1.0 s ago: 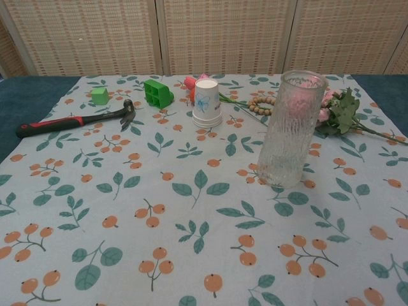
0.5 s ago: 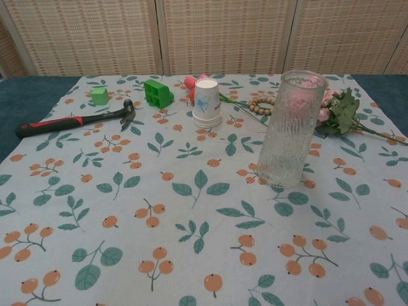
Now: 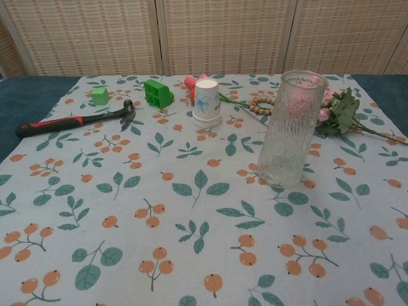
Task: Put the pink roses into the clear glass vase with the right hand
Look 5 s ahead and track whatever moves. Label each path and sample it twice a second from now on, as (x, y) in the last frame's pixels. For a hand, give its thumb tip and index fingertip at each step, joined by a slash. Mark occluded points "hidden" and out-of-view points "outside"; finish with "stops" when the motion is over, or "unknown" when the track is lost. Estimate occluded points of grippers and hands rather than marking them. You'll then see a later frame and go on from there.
pink rose bouquet: (329, 111) (329, 111) (329, 111) (327, 112) (317, 93) (330, 23) (341, 1) (330, 3) (315, 8) (307, 7) (296, 3)
black five-fingered robot hand: outside (369, 69)/(367, 115) (350, 86)/(344, 124) (337, 97)/(325, 132) (326, 82)/(317, 110) (349, 18)/(334, 40) outside outside (322, 0)/(319, 8) (317, 0)/(314, 6) outside

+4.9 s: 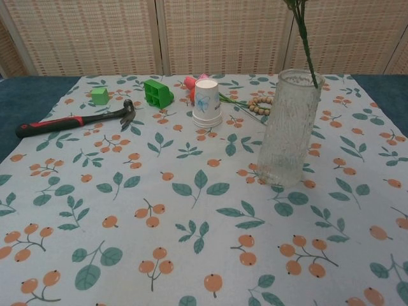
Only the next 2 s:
pink rose bouquet: (296, 3) (296, 3) (288, 23) (283, 34) (283, 34)

